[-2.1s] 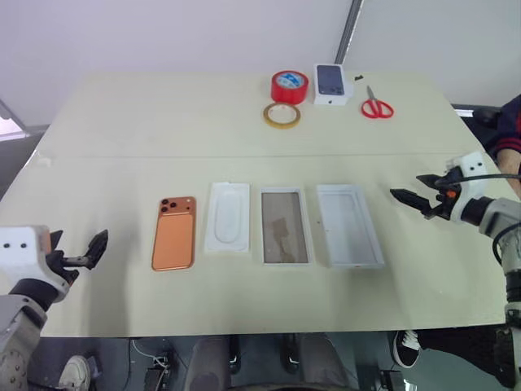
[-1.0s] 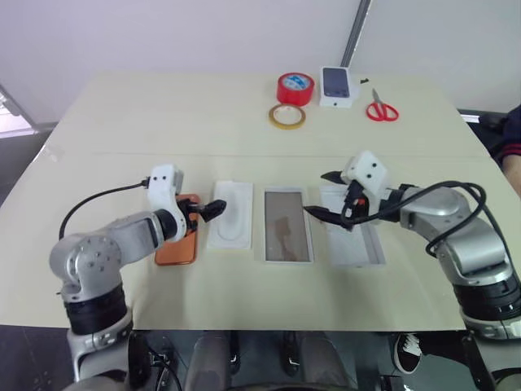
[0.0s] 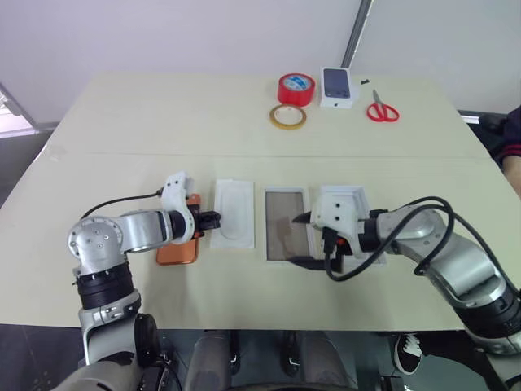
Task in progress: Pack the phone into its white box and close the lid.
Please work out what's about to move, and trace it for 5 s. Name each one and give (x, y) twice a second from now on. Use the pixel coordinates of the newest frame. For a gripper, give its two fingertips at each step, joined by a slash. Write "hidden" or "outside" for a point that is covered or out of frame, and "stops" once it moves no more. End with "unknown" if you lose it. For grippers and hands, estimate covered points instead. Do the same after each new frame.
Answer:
orange phone: (178, 229) (178, 229) (178, 229) (178, 229) (178, 229) (178, 229) (177, 229) (172, 232) stops
white insert tray: (233, 213) (220, 196) (209, 175) (245, 193) (263, 208) (264, 207) (260, 210) (258, 212) stops
white box base with brown interior: (288, 226) (289, 226) (266, 212) (266, 212) (266, 212) (266, 212) (262, 213) (258, 213) stops
left gripper: (221, 216)/(219, 223) (206, 200)/(204, 204) (195, 180)/(194, 183) (230, 197)/(228, 201) (250, 208)/(249, 214) (254, 205)/(252, 211) (250, 199)/(242, 200) (204, 210)/(178, 194) (198, 235)/(175, 214) (193, 227)/(168, 211) (163, 227)/(155, 230)
right gripper: (286, 259)/(292, 221) (280, 266)/(282, 253) (250, 245)/(252, 240) (274, 238)/(282, 201) (293, 229)/(304, 196) (293, 224)/(304, 192) (285, 208)/(293, 189) (245, 203)/(247, 200) (243, 209)/(245, 206) (243, 209)/(245, 205) (201, 222)/(202, 219)

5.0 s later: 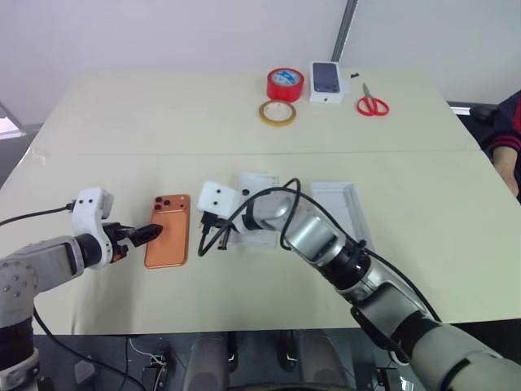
orange phone: (168, 231) (176, 231) (180, 226) (178, 226) (181, 227) (199, 216) (247, 197) (258, 206) (260, 209) stops
left gripper: (163, 227)/(155, 230) (183, 229)/(176, 233) (196, 227)/(189, 233) (193, 229)/(188, 234) (179, 228)/(176, 232) (190, 215)/(187, 219) (240, 195)/(237, 200) (253, 201)/(250, 205) (259, 196)/(255, 201) (231, 194)/(227, 198) (229, 208)/(226, 212)
right gripper: (201, 222)/(202, 219) (190, 239)/(190, 236) (194, 233)/(194, 230) (192, 234)/(193, 231) (202, 228)/(203, 225) (233, 203)/(235, 199) (288, 206)/(290, 203) (309, 210)/(310, 208) (306, 206)/(308, 203) (299, 205)/(301, 203) (288, 213)/(289, 209)

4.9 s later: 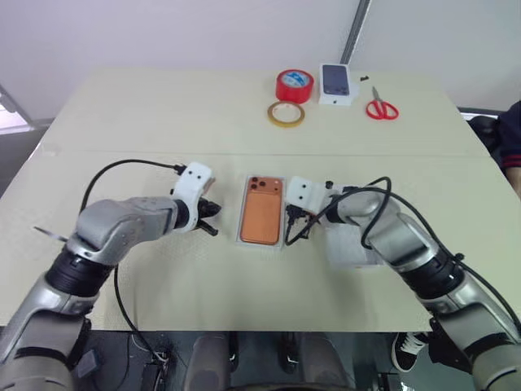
orange phone: (260, 209) (279, 214) (310, 228) (338, 240) stops
white insert tray: (260, 211) (279, 215) (310, 228) (338, 240) (338, 240) (338, 240) (336, 240) (334, 239) (334, 239) hidden hidden
white box base with brown interior: (260, 212) (279, 216) (310, 229) (339, 241) stops
white box lid with orange phone picture: (348, 225) (357, 228) (381, 234) (402, 239) (403, 239) (403, 239) (360, 219) (302, 201) (301, 230) (325, 237) (328, 237)
left gripper: (221, 207)/(219, 210) (257, 214)/(255, 218) (285, 228)/(283, 231) (310, 239)/(307, 242) (280, 211)/(277, 213) (274, 224)/(271, 227) (258, 223)/(255, 225) (241, 213)/(239, 215) (277, 219)/(275, 221) (319, 216)/(317, 218) (275, 235)/(273, 237)
right gripper: (286, 211)/(287, 208) (299, 220)/(300, 217) (329, 232)/(330, 229) (359, 243)/(361, 239) (372, 237)/(391, 216) (368, 240)/(384, 237) (336, 219)/(344, 222) (293, 197)/(298, 200) (302, 211)/(307, 213) (357, 205)/(360, 203) (357, 222)/(358, 219)

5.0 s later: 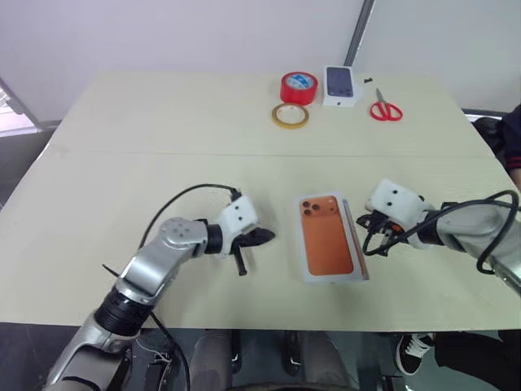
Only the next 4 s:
white box lid with orange phone picture: (328, 237) (328, 237) (337, 235) (339, 236) (339, 236) (339, 238) (336, 239) stops
left gripper: (275, 235)/(273, 237) (300, 239)/(297, 241) (309, 235)/(306, 238) (311, 235)/(309, 237) (312, 235)/(309, 237) (310, 225)/(307, 228) (316, 219)/(313, 222) (292, 205)/(290, 208) (184, 203)/(181, 201)
right gripper: (357, 222)/(358, 219) (351, 227)/(353, 225) (359, 228)/(361, 225) (362, 229)/(363, 226) (362, 230)/(363, 226) (369, 232)/(371, 229) (356, 264)/(357, 261) (363, 228)/(365, 226) (389, 189)/(391, 187)

